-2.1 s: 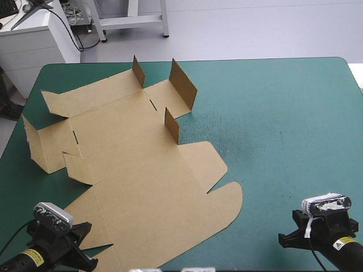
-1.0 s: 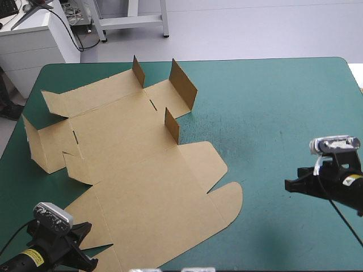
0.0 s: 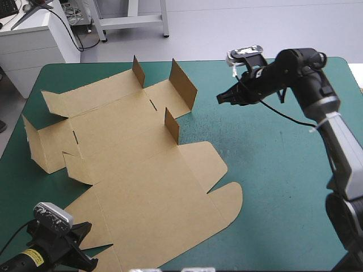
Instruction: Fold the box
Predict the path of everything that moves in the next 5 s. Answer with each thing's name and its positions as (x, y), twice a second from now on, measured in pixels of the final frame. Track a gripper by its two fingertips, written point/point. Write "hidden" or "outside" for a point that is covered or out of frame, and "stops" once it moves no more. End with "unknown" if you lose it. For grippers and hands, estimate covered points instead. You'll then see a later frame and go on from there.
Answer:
brown cardboard box: (135, 167) (135, 167) (135, 167) (135, 167) (137, 167) (146, 171) (163, 180) (163, 191) (166, 194) (169, 193) (169, 193)
right gripper: (235, 104)/(245, 104) (209, 109)/(219, 108) (183, 114)/(194, 113) (170, 125)/(180, 123) (171, 129)/(177, 127) (178, 128)/(180, 125) (182, 127)/(183, 124) (178, 139)/(179, 136) (178, 142)/(179, 139) (179, 139)/(180, 133) (189, 130)/(192, 118)

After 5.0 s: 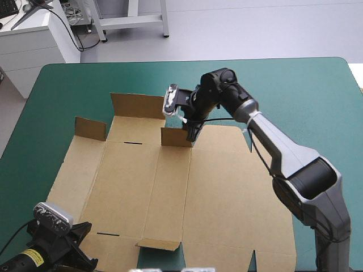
left gripper: (88, 223)/(91, 226) (88, 223)/(91, 226) (88, 223)/(91, 226) (88, 214)/(92, 216) (84, 172)/(86, 174) (67, 150)/(68, 156) (48, 153)/(47, 163) (58, 172)/(49, 178) (66, 189)/(54, 192) (76, 193)/(65, 198) (88, 193)/(77, 195)
right gripper: (185, 131)/(188, 119) (285, 108)/(293, 103) (307, 165)/(323, 157) (317, 200)/(336, 194) (316, 203)/(335, 197) (316, 203)/(335, 197) (316, 203)/(335, 197) (316, 203)/(335, 197) (316, 203)/(334, 197) (315, 206)/(332, 200) (313, 211)/(330, 204)

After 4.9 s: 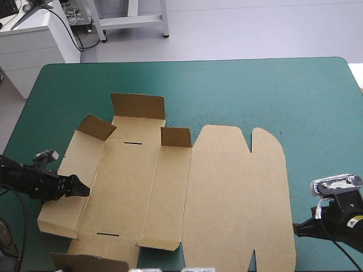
brown cardboard box: (170, 193) (173, 192) (176, 185) (185, 176) (200, 177) (209, 179) (211, 182) stops
left gripper: (89, 192)/(77, 195) (86, 196)/(79, 197) (85, 185)/(82, 185) (104, 155)/(101, 154) (144, 129)/(143, 126) (171, 114)/(171, 110) (179, 117)/(179, 112) stops
right gripper: (313, 211)/(330, 204) (313, 211)/(330, 204) (313, 211)/(330, 204) (312, 211)/(330, 204) (312, 212)/(330, 205) (311, 212)/(329, 205) (305, 211)/(325, 203) (290, 204)/(300, 200) (279, 159)/(281, 155) (284, 91)/(285, 87) (278, 99)/(279, 95)

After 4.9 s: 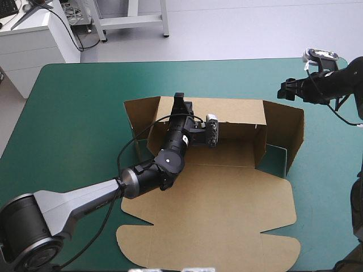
left gripper: (179, 118)/(179, 113) (179, 118)/(179, 113) (179, 118)/(179, 113) (179, 118)/(179, 113) (179, 118)/(179, 113) (179, 118)/(179, 113) (179, 118)/(179, 113) (180, 118)/(180, 113) (178, 116)/(178, 112) (183, 118)/(183, 112) (196, 126)/(198, 108)
right gripper: (278, 96)/(280, 92) (277, 109)/(279, 105) (271, 127)/(272, 123) (265, 143)/(266, 140) (261, 146)/(262, 142) (253, 144)/(254, 140) (249, 142)/(251, 138) (255, 134)/(264, 131) (251, 129)/(258, 127) stops

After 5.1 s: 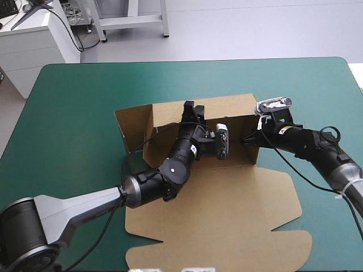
brown cardboard box: (209, 185) (213, 191) (213, 186) (211, 178) (208, 175) (206, 175) (209, 176) (212, 178) (212, 155) (203, 152) (194, 157)
left gripper: (197, 126)/(200, 107) (201, 142)/(206, 113) (130, 114)/(96, 90) (86, 114)/(49, 113) (87, 117)/(52, 114) (83, 113)/(61, 118) (82, 111)/(67, 119) (84, 111)/(69, 119) (90, 113)/(84, 118) (103, 114)/(100, 117) (115, 113)/(114, 116)
right gripper: (253, 130)/(258, 128) (253, 127)/(258, 126) (251, 123)/(256, 121) (242, 113)/(246, 111) (242, 106)/(247, 105) (245, 107)/(250, 105) (246, 112)/(251, 111) (245, 119)/(250, 118) (257, 100)/(262, 99) (251, 97)/(256, 96) (241, 100)/(246, 99)

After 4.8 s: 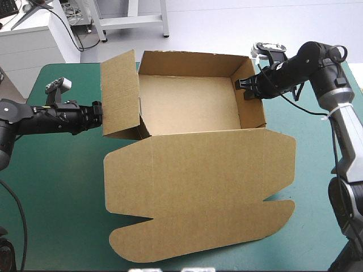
brown cardboard box: (197, 153) (190, 162) (181, 172) (169, 182) (165, 187) (170, 186) (172, 184) (171, 183) (171, 188) (180, 193) (182, 192)
left gripper: (111, 114)/(110, 117) (120, 113)/(120, 116) (125, 115)/(125, 118) (118, 125)/(118, 128) (114, 137)/(112, 140) (121, 144)/(113, 147) (118, 141)/(104, 145) (116, 138)/(101, 140) (125, 134)/(117, 134) (139, 141)/(132, 140) (146, 140)/(133, 138)
right gripper: (246, 97)/(251, 96) (233, 104)/(238, 103) (219, 109)/(224, 108) (203, 115)/(208, 114) (195, 120)/(200, 118) (200, 120)/(205, 118) (204, 119)/(209, 117) (207, 118)/(212, 117) (215, 129)/(220, 128) (220, 136)/(228, 136) (214, 133)/(232, 132)

